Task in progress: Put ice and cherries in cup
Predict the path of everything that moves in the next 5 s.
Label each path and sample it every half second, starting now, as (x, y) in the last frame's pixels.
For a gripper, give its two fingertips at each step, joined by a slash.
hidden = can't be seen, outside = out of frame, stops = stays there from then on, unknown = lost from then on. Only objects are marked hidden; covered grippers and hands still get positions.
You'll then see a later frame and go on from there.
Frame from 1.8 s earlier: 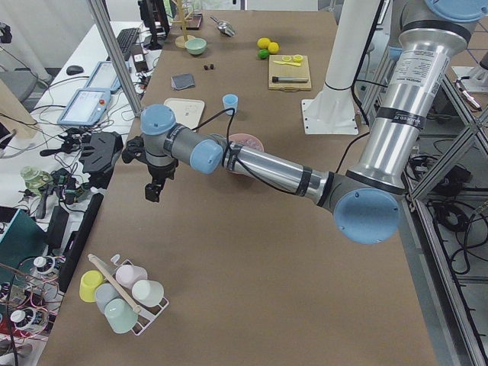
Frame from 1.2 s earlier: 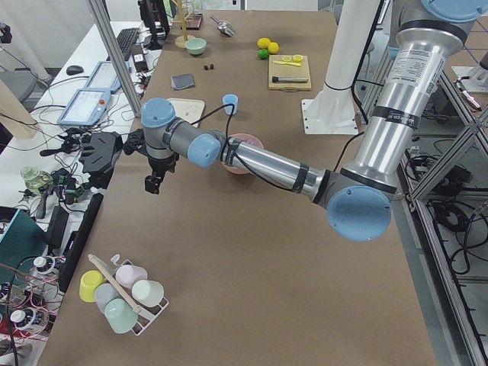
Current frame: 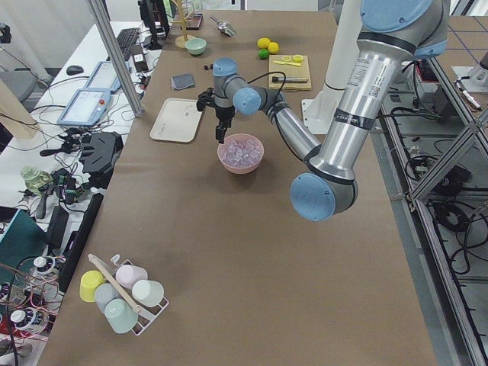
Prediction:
clear ice cube: (245, 156) (245, 156) (245, 156) (245, 156) (245, 156) (245, 156) (245, 156) (243, 151) (239, 138) (232, 119) (226, 100)
robot's left gripper: (221, 143)/(228, 128) (236, 150)/(240, 136) (235, 157)/(239, 144) (235, 161)/(239, 148) (237, 160)/(240, 147) (241, 162)/(243, 149) (241, 161)/(243, 152) (242, 158)/(243, 151) (239, 150)/(240, 143) (225, 123)/(227, 117) (221, 103)/(224, 97)

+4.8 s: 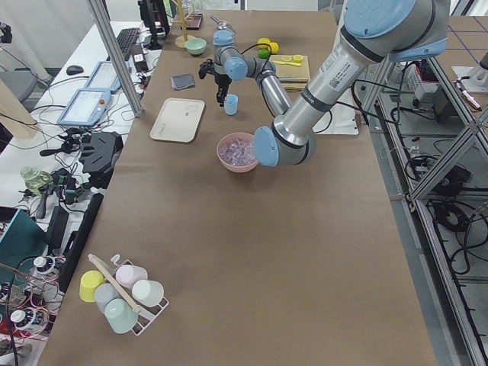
robot's left gripper: (222, 107)/(224, 101) (221, 101)/(223, 95) (224, 99)/(226, 93) (228, 99)/(230, 93) (225, 100)/(228, 91) (220, 112)/(224, 97) (226, 138)/(229, 122) (231, 150)/(233, 134) (235, 155)/(238, 140) (236, 156)/(239, 141) (237, 156)/(239, 145)

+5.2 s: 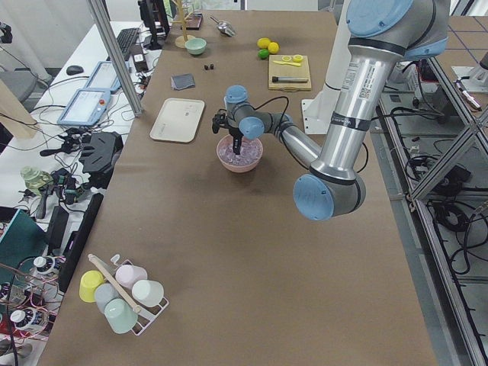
clear ice cube: (241, 153) (240, 145) (238, 136) (228, 102) (224, 92) (224, 92) (226, 93) (227, 93) hidden hidden hidden
robot's left gripper: (238, 154)/(239, 145) (238, 151)/(239, 147) (234, 138)/(235, 133) (224, 100)/(224, 96) (216, 93)/(217, 89) (221, 95)/(221, 91) (223, 95)/(224, 91) (224, 96)/(225, 92) (224, 97)/(226, 89) (214, 102)/(218, 89) (204, 111)/(208, 98)
robot's right gripper: (236, 1)/outside (236, 1)/outside (236, 1)/outside (236, 1)/outside (236, 1)/outside (235, 1)/outside (234, 1)/outside (233, 1)/outside (233, 2)/outside (222, 15)/(220, 9) (212, 45)/(212, 38)

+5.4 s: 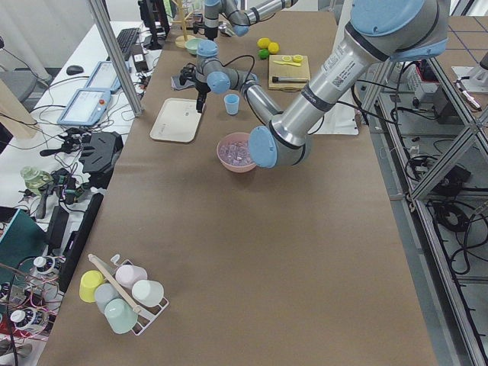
robot's left gripper: (200, 113)/(204, 100) (196, 119)/(201, 106) (197, 123)/(202, 110) (196, 125)/(202, 112) (196, 127)/(201, 114) stops
robot's right gripper: (211, 59)/(211, 51) (213, 65)/(213, 57) (213, 67)/(213, 59) (214, 69)/(214, 61) (214, 70)/(213, 63) (214, 70)/(213, 64) (214, 69)/(213, 64) (213, 68)/(212, 65) (211, 65)/(210, 64) (208, 63)/(208, 62) (217, 76)/(217, 75)

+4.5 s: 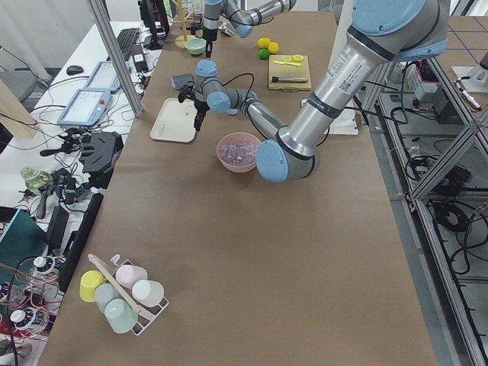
robot's left gripper: (198, 130)/(204, 117) (198, 129)/(204, 116) (198, 126)/(204, 113) (198, 127)/(204, 113) (198, 129)/(205, 115) (193, 140)/(200, 126) (181, 177)/(190, 160) (181, 222)/(193, 201) (186, 242)/(198, 220) (190, 246)/(202, 223) (191, 238)/(202, 214)
robot's right gripper: (209, 63)/(209, 63) (218, 77)/(218, 77) (230, 89)/(231, 88) (237, 95)/(237, 94) (236, 96)/(236, 92) (226, 84)/(226, 76) (215, 49)/(215, 42) (222, 20)/(219, 15) (231, 13)/(227, 7) (226, 11)/(222, 5) (224, 10)/(220, 4)

